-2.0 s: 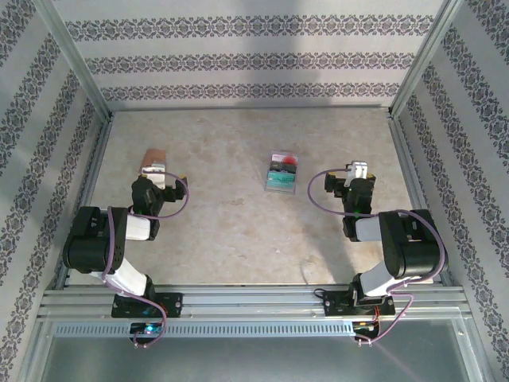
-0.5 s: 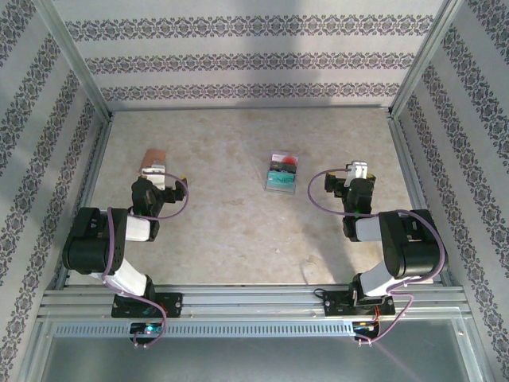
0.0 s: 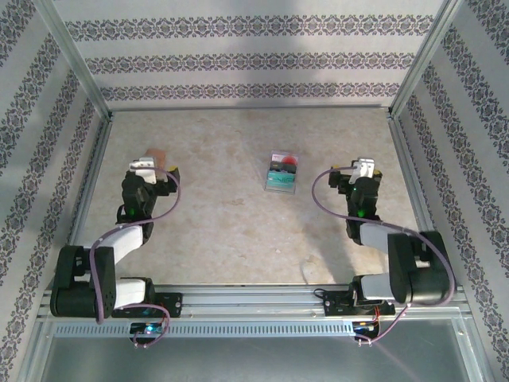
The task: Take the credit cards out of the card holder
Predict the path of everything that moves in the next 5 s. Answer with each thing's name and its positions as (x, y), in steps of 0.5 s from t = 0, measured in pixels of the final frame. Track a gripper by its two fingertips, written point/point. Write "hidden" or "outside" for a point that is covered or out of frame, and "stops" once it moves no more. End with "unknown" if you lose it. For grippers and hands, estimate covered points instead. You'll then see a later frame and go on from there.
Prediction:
salmon-pink card holder: (153, 162) (153, 162) (153, 162) (153, 162) (154, 163) (156, 165) (157, 168) (157, 170) (161, 169) (166, 166) (188, 163)
robot's left gripper: (144, 167)/(172, 167) (133, 150)/(158, 142) (137, 161)/(161, 154) (140, 163)/(164, 158) (144, 168)/(165, 163) (147, 173)/(164, 168) (150, 175)/(167, 169) (148, 179)/(165, 172) (152, 179)/(162, 174) (159, 173)/(162, 172) (174, 169)/(176, 168)
robot's right gripper: (339, 166)/(368, 170) (345, 167)/(375, 173) (337, 172)/(367, 177) (332, 173)/(363, 176) (327, 171)/(358, 173) (326, 169)/(358, 171) (326, 168)/(358, 170) (326, 168)/(358, 170) (323, 168)/(354, 169) (321, 167)/(353, 168) (304, 159)/(333, 162)

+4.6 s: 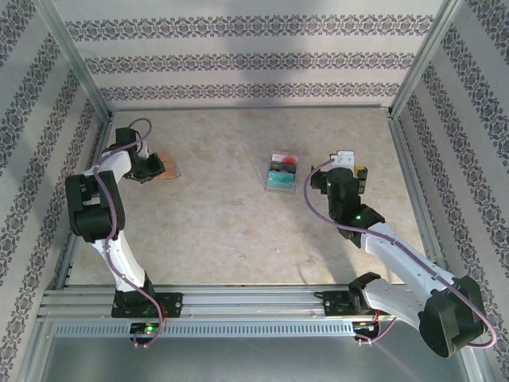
salmon-pink card holder: (167, 166) (193, 162) (214, 163) (225, 169) (233, 172) (243, 169) (255, 165) (254, 165) (251, 167) (247, 169) (244, 172)
robot's left gripper: (161, 173)/(163, 171) (182, 168)/(184, 167) (206, 174)/(208, 174) (219, 183)/(221, 182) (219, 184)/(226, 181) (211, 174)/(227, 171) (240, 176)/(246, 180) (248, 175)/(250, 177) (249, 175)/(251, 177) (247, 177)/(248, 178) (238, 181)/(240, 182)
robot's right gripper: (321, 166)/(352, 168) (288, 159)/(315, 162) (235, 165)/(254, 168) (219, 163)/(233, 167) (222, 161)/(225, 162) (246, 150)/(248, 151) (252, 150)/(253, 150) (250, 150)/(250, 151) (245, 153)/(246, 154) (246, 159)/(251, 161) (248, 170)/(259, 170)

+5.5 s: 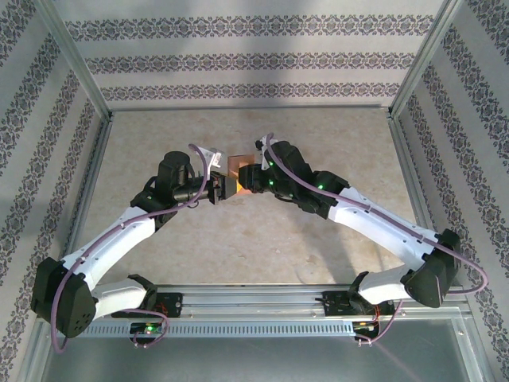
salmon-pink card holder: (242, 174) (241, 175) (241, 176) (240, 176) (242, 174) (243, 173) (246, 175) (249, 175) (251, 176) stops
robot's left gripper: (240, 182)/(242, 183) (241, 183)/(242, 184) (240, 185)/(242, 186) (240, 184)/(242, 185) (240, 184)/(242, 185) (240, 182)/(242, 183) (243, 182)/(244, 183) (246, 184)/(248, 185) (249, 183)/(250, 185) stops
robot's right gripper: (241, 174)/(249, 173) (241, 173)/(250, 173) (241, 175)/(249, 175) (245, 174)/(248, 174) (255, 173)/(256, 173) (276, 174)/(287, 175) (267, 177)/(281, 173) (269, 176)/(279, 173) (266, 179)/(270, 176) stops

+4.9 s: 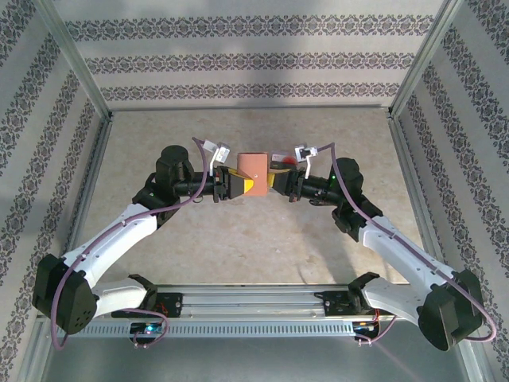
robot's left gripper: (251, 180)/(253, 183) (246, 178)/(255, 186) (237, 176)/(252, 183) (240, 179)/(253, 184) (244, 182)/(253, 184) (253, 187)/(255, 187) (254, 186)/(255, 186) (255, 185)/(257, 185) (257, 184)/(258, 185) stops
robot's right gripper: (266, 177)/(266, 176) (267, 179)/(268, 179) (268, 184)/(269, 184) (267, 183)/(268, 182) (272, 178)/(273, 178) (273, 177)/(274, 177) (272, 176)/(273, 176) (273, 173)/(276, 173) stops

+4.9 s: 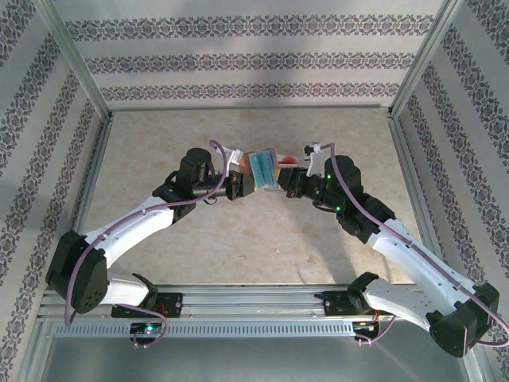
salmon-pink card holder: (259, 170) (259, 171) (259, 171) (263, 172) (265, 172) (265, 172) (265, 172) (266, 172) (266, 172) (265, 174) (262, 181)
robot's left gripper: (259, 183)/(260, 183) (260, 184)/(261, 184) (260, 184)/(262, 185) (261, 184)/(262, 185) (263, 185)/(263, 186) (263, 186)/(264, 186) (263, 186)/(264, 186) (263, 185)/(263, 186) (259, 183)/(263, 187) (247, 191)/(256, 196) (228, 190)/(245, 195)
robot's right gripper: (276, 172)/(277, 172) (275, 172)/(278, 172) (274, 172)/(275, 172) (272, 173)/(280, 172) (263, 180)/(280, 176) (262, 183)/(279, 178) (265, 180)/(281, 175) (272, 176)/(282, 174) (278, 174)/(279, 174) (278, 179)/(279, 179) (275, 184)/(275, 184)

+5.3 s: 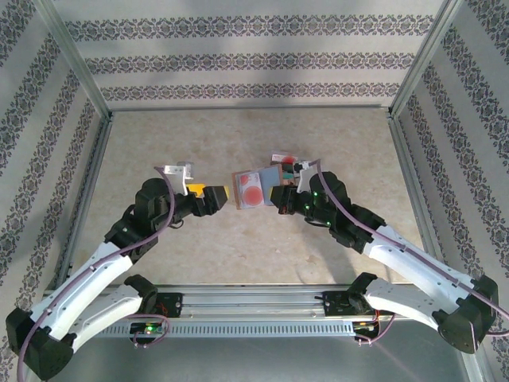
salmon-pink card holder: (258, 187) (247, 204) (248, 219) (250, 226) (251, 224) stops
robot's left gripper: (206, 186)/(227, 189) (196, 188)/(220, 189) (198, 193)/(222, 194) (203, 193)/(226, 194) (205, 194)/(228, 195) (209, 197)/(230, 198) (217, 208)/(232, 208) (230, 221)/(241, 221) (237, 219)/(243, 219) stops
robot's right gripper: (270, 191)/(271, 191) (255, 206)/(256, 207) (256, 220)/(257, 220) (260, 225)/(264, 227) (266, 224)/(267, 225) (261, 217)/(266, 220) (279, 211)/(290, 217) (284, 213)/(292, 216) (257, 211)/(263, 213) (261, 215)/(266, 217) (257, 215)/(261, 217)

